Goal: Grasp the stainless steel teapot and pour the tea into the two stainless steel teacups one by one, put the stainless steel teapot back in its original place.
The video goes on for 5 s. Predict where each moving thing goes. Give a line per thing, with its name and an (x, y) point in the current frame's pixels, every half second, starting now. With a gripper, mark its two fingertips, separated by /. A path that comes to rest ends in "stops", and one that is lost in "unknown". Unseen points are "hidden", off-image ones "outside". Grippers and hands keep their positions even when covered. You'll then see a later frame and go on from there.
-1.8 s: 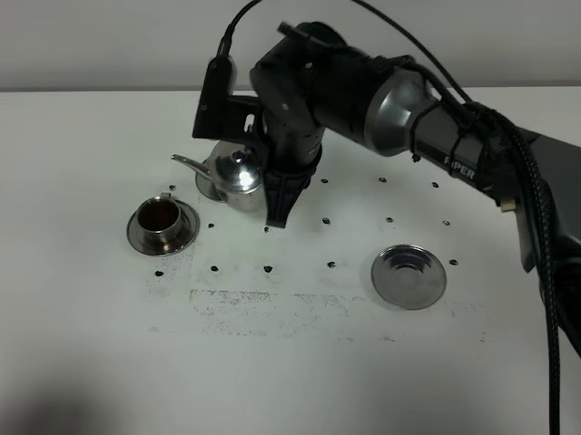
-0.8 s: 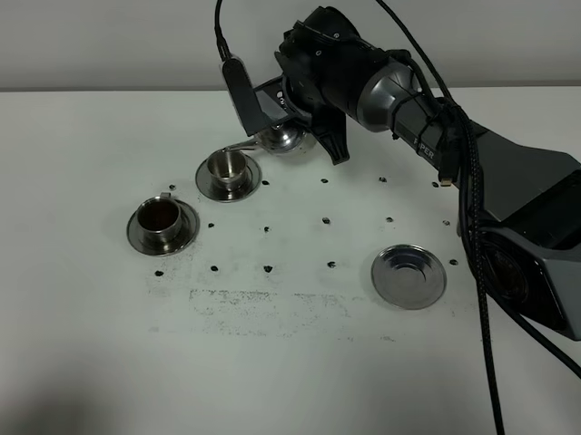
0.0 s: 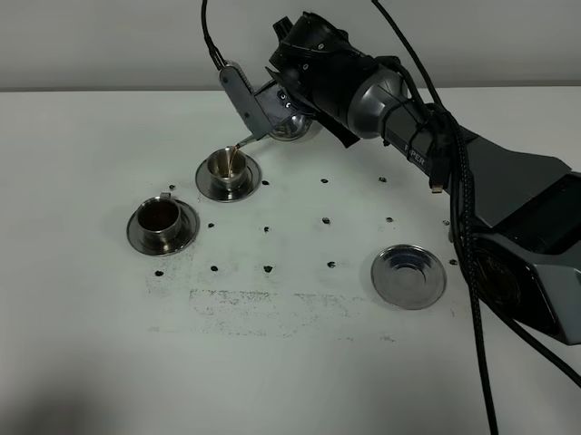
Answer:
black robot gripper: (320, 105)/(320, 96) (314, 108)/(312, 99) (313, 105)/(311, 96) (310, 101)/(308, 92) (310, 98)/(308, 89) (309, 96)/(307, 87) (307, 95)/(305, 86) (305, 94)/(303, 85) (310, 98)/(309, 89) (323, 108)/(324, 99) (323, 136)/(327, 127)

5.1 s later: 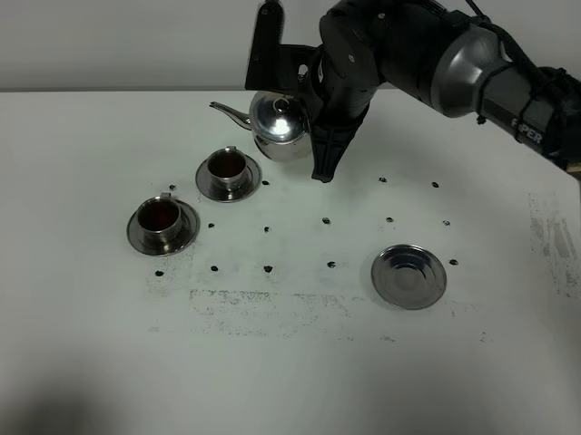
stainless steel teapot: (281, 126) (285, 178) (301, 174) (356, 203) (408, 248) (407, 258) stops
black robot gripper: (322, 141)/(327, 132) (317, 200)/(324, 194) (332, 197)/(340, 191) (389, 233)/(396, 226) (438, 282)/(446, 277) (436, 291)/(444, 285) (435, 292)/(445, 286) (430, 293)/(447, 286) (425, 294)/(448, 286) (444, 271)/(460, 249) (469, 243)/(473, 204)

